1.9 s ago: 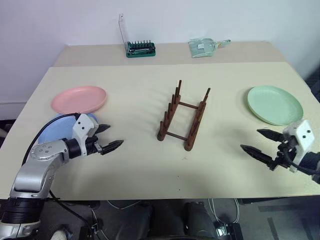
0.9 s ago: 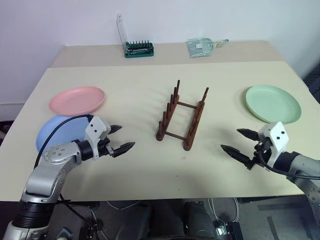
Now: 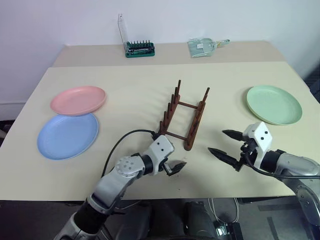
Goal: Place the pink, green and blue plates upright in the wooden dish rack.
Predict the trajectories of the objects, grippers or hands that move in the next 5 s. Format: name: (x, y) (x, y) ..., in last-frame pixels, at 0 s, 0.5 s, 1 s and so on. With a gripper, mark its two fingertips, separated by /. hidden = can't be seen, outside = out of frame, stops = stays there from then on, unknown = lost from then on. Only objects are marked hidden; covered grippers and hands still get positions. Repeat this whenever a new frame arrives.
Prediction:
wooden dish rack: (183, 117) (189, 107) (190, 109) (209, 121) (204, 122) (203, 120) (202, 111) (200, 107) (198, 105) (201, 105) (202, 106)
pink plate: (78, 100) (81, 99) (82, 99) (82, 99) (77, 101) (77, 101) (76, 101) (75, 101) (74, 101) (76, 100) (85, 91)
left gripper: (173, 152)/(187, 163) (179, 134)/(189, 139) (170, 133)/(176, 136) (177, 133)/(178, 140) (167, 140)/(169, 146) (185, 144)/(186, 148) (174, 124)/(178, 128) (128, 97)/(142, 103) (63, 90)/(75, 92) (55, 107)/(60, 104) (64, 106)/(67, 103)
right gripper: (222, 131)/(207, 148) (215, 133)/(202, 151) (217, 144)/(204, 162) (221, 151)/(206, 168) (231, 156)/(226, 163) (232, 149)/(230, 151) (229, 131)/(226, 135) (223, 126)/(214, 139) (216, 124)/(204, 142) (211, 124)/(200, 143) (211, 126)/(201, 146)

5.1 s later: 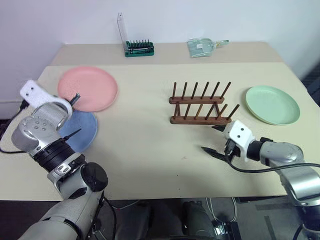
wooden dish rack: (202, 106) (198, 105) (197, 104) (197, 104) (197, 104) (197, 104) (197, 104) (197, 104) (195, 104) (192, 104) (192, 104)
pink plate: (87, 89) (156, 60) (197, 49) (216, 46) (242, 34) (243, 57) (231, 72) (228, 85) (227, 87) stops
green plate: (273, 105) (269, 103) (267, 102) (267, 102) (267, 102) (267, 102) (267, 102) (267, 102) (265, 101) (261, 99) (257, 86)
blue plate: (67, 136) (62, 137) (60, 137) (60, 137) (60, 137) (60, 137) (60, 137) (60, 137) (59, 138) (56, 142) (56, 142)
left gripper: (66, 105)/(68, 101) (126, 65)/(128, 62) (142, 39)/(145, 36) (105, 11)/(112, 6) (145, 92)/(156, 102) (162, 122)/(168, 138) (162, 124)/(168, 140) (162, 124)/(168, 140) (162, 124)/(168, 139) (164, 124)/(170, 139) (160, 121)/(166, 136)
right gripper: (211, 127)/(201, 146) (189, 87)/(182, 113) (184, 75)/(183, 87) (201, 75)/(200, 82) (239, 34)/(238, 37) (246, 52)/(245, 54) (235, 64)/(234, 65) (253, 79)/(251, 81) (276, 96)/(271, 100) (258, 107)/(254, 114) (250, 91)/(247, 96)

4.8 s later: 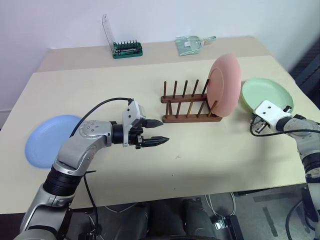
green plate: (267, 97) (242, 68) (217, 38) (211, 56) (204, 78) (202, 85) (199, 86) (201, 86) (201, 86) (199, 86) (196, 86)
blue plate: (55, 142) (57, 141) (58, 140) (58, 140) (58, 140) (57, 141) (55, 142) (56, 141) (81, 110) (118, 61) (138, 45)
left gripper: (163, 123)/(170, 139) (154, 118)/(160, 133) (144, 113)/(151, 127) (145, 116)/(152, 129) (146, 116)/(153, 130) (147, 116)/(154, 129) (72, 108)/(82, 114) (27, 131)/(34, 128) (52, 119)/(55, 113) (89, 67)/(90, 63) (102, 65)/(108, 64)
right gripper: (258, 107)/(255, 112) (238, 68)/(236, 72) (218, 29)/(217, 31) (213, 47)/(212, 48) (208, 61)/(206, 63) (217, 56)/(203, 68) (193, 64)/(180, 88) (166, 76)/(160, 104) (162, 79)/(157, 107) (164, 79)/(157, 109) (154, 69)/(149, 92)

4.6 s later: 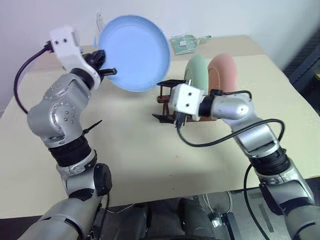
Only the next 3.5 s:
blue plate: (134, 53) (139, 43) (145, 32) (153, 33) (167, 61) (168, 83) (170, 87) (173, 87)
left gripper: (103, 54)/(104, 50) (102, 67)/(109, 68) (101, 80)/(114, 85) (109, 97)/(126, 106) (130, 117)/(143, 130) (135, 121)/(147, 135) (131, 123)/(143, 136) (126, 124)/(137, 138)
right gripper: (157, 84)/(151, 115) (153, 66)/(148, 87) (150, 48)/(144, 59) (152, 42)/(146, 45) (165, 61)/(162, 63) (164, 64)/(159, 66) (199, 84)/(190, 90) (243, 109)/(230, 119)

